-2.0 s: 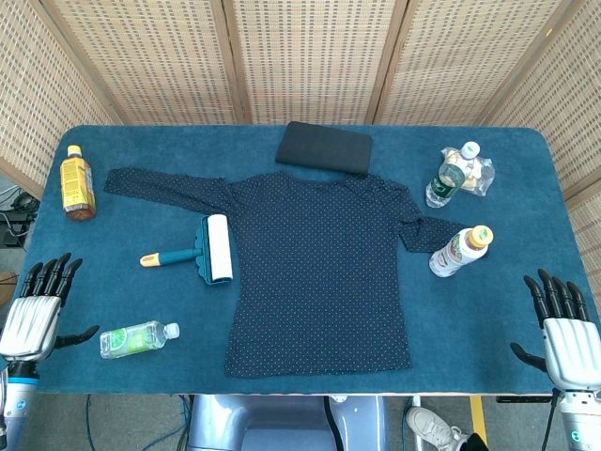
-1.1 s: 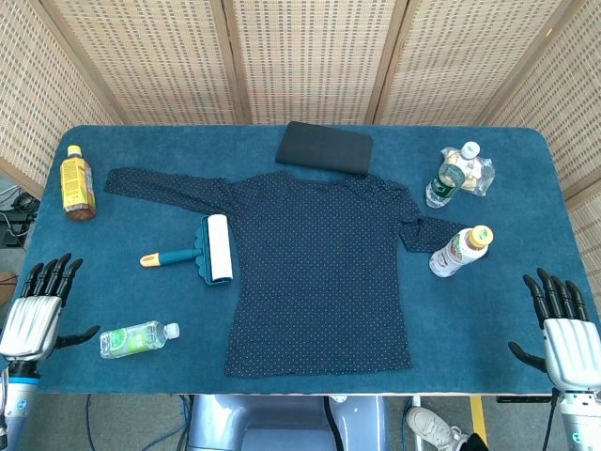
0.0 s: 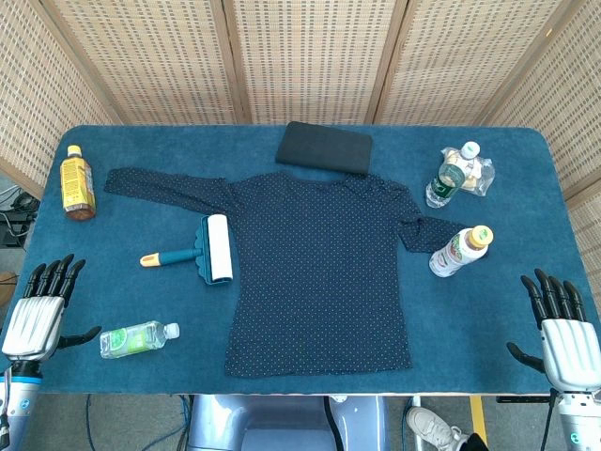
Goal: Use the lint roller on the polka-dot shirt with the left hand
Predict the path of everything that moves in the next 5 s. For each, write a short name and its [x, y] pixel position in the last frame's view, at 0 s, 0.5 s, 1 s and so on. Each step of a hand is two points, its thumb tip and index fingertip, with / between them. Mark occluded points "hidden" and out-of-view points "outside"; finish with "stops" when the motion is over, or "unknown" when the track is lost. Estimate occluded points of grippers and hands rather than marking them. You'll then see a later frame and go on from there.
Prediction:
teal lint roller: [201, 252] [201, 252] [201, 252] [201, 252] [201, 252] [201, 252] [201, 252] [201, 252] [200, 245] [207, 244] [221, 252]
left robot hand: [101, 327]/[85, 260] [102, 319]/[85, 253] [116, 290]/[106, 225] [129, 275]/[124, 245] [141, 267]/[137, 247] [153, 265]/[150, 246] [166, 266]/[164, 249] [171, 266]/[169, 251] [170, 261]/[168, 246] [174, 257]/[172, 242] [185, 260]/[186, 245]

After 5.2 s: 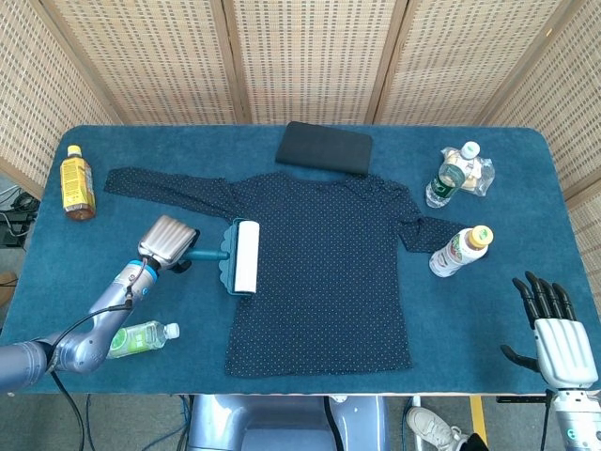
teal lint roller: [226, 256] [227, 264] [240, 268] [264, 274] [296, 283] [274, 276] [245, 269] [256, 271] [283, 278] [270, 270] [235, 255]
left robot hand: [191, 262]/[193, 247] [192, 269]/[196, 253] [207, 272]/[212, 257] [233, 276]/[240, 262] [270, 284]/[276, 271] [249, 276]/[255, 263] [218, 270]/[223, 257] [227, 272]/[233, 259] [255, 279]/[261, 265] [239, 276]/[245, 260] [200, 264]/[205, 248]
right robot hand: [501, 346]/[513, 279] [501, 347]/[513, 279] [501, 347]/[513, 280] [503, 345]/[518, 278] [508, 343]/[525, 277] [506, 344]/[522, 278] [503, 346]/[517, 280] [503, 346]/[518, 279] [505, 345]/[520, 278] [503, 346]/[518, 278] [500, 347]/[513, 279]

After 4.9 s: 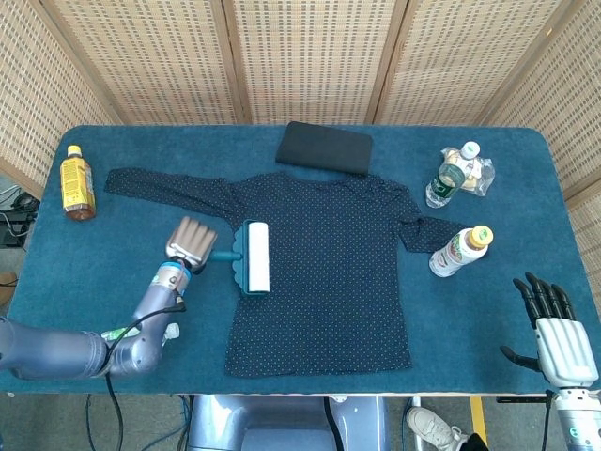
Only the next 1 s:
teal lint roller: [239, 256] [219, 251] [213, 256]
left robot hand: [204, 266]/[209, 249] [184, 258]/[187, 243] [166, 268]/[184, 214]

